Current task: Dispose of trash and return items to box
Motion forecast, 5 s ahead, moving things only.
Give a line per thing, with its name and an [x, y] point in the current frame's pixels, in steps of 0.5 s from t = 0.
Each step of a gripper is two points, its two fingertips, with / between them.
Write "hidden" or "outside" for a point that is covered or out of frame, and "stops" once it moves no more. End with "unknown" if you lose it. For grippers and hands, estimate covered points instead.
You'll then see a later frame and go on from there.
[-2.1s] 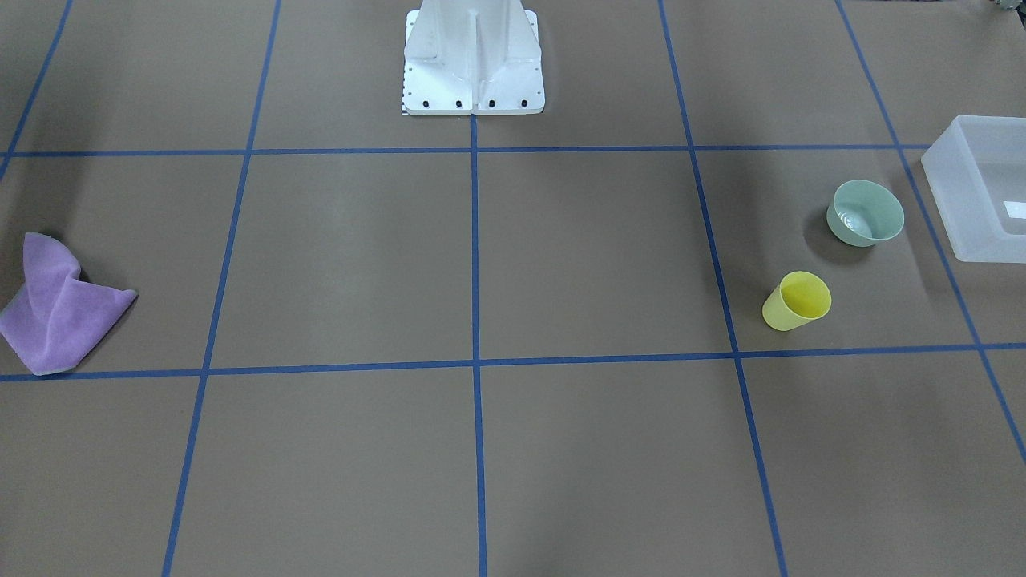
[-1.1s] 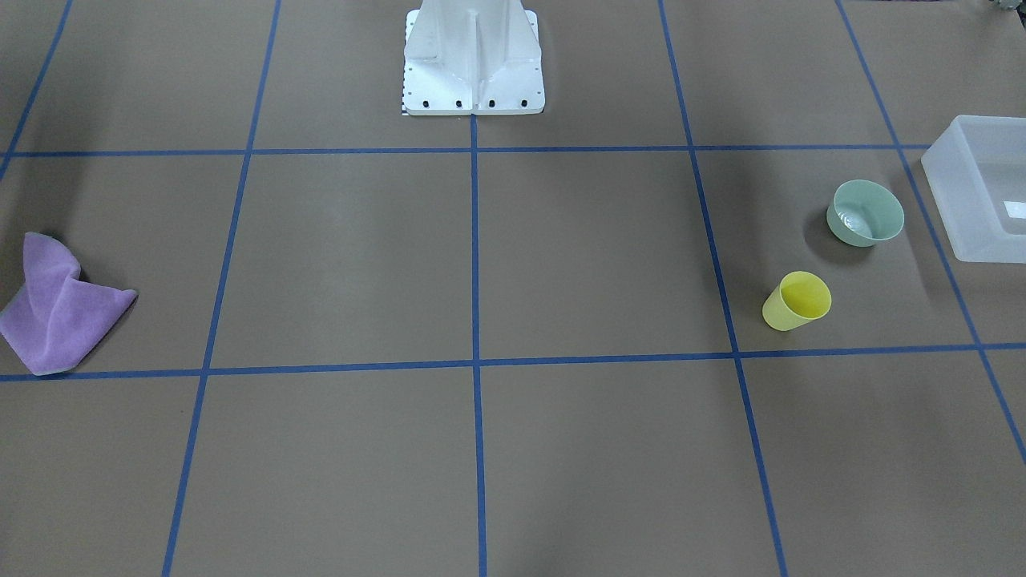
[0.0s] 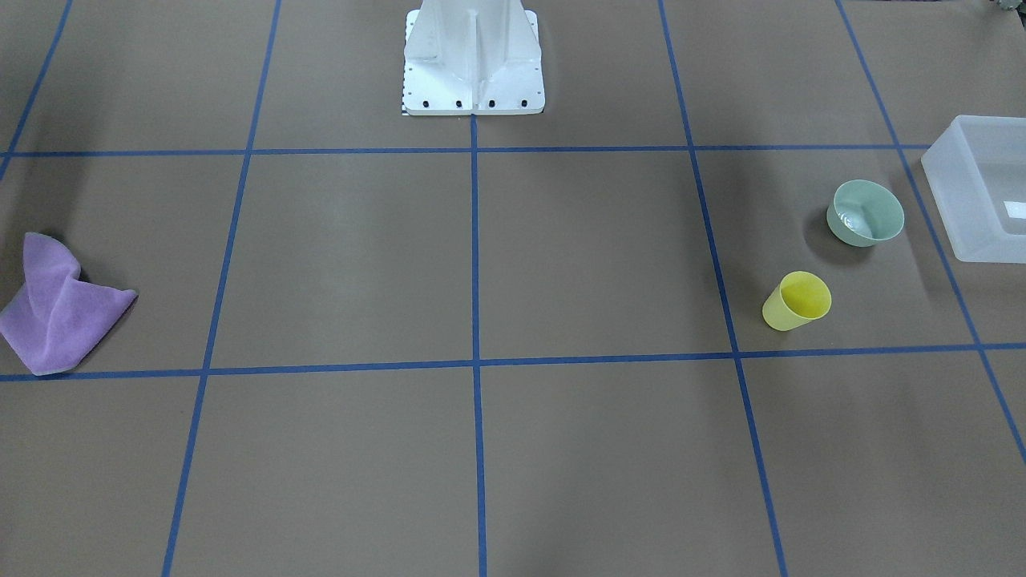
pale green bowl: [866, 213] [866, 213] [866, 213] [866, 213] [866, 213] [861, 211] [855, 207] [868, 202] [926, 192] [984, 182] [1015, 182]
robot's left gripper: outside [1016, 240]/[965, 243] [943, 237]/[895, 240] [933, 220]/[887, 224] [924, 219]/[878, 222] [909, 217]/[865, 218] [889, 215]/[874, 214] [872, 203]/[871, 203] [901, 195]/[900, 195] [994, 193]/[993, 192] outside

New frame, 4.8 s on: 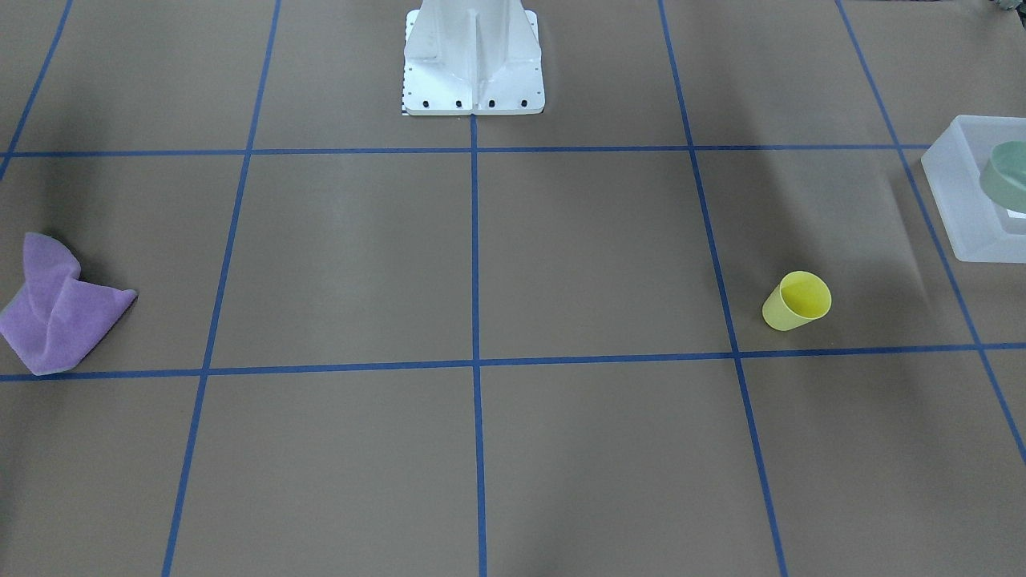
pale green bowl: [1015, 176] [1015, 187] [1016, 198] [1016, 209] [1016, 210] [1016, 210] [1016, 210] [1016, 210] [1016, 210] hidden hidden
robot's left gripper: outside outside outside outside outside outside outside outside outside outside [977, 242]/[931, 244]
robot's right gripper: outside outside outside outside [10, 259]/outside [72, 288]/[2, 284] [104, 291]/[37, 290] [113, 295]/[53, 293] [83, 301]/[76, 301] [22, 305]/[18, 305] outside

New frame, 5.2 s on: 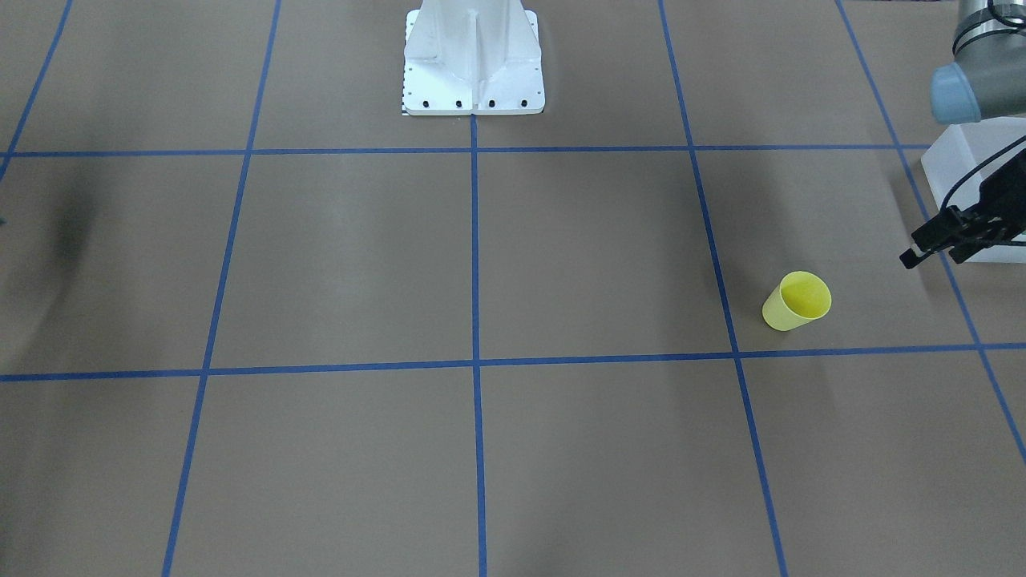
yellow cup: [797, 301] [797, 301] [797, 301] [793, 297] [785, 287] [776, 278] [857, 278] [980, 270] hidden hidden hidden
robot's left gripper: [954, 257]/[908, 261] [906, 290]/[859, 297] [862, 297]/[815, 305] [851, 301]/[806, 307] [820, 303]/[810, 304] [797, 279]/[795, 279] [848, 277]/[847, 277] outside outside outside outside

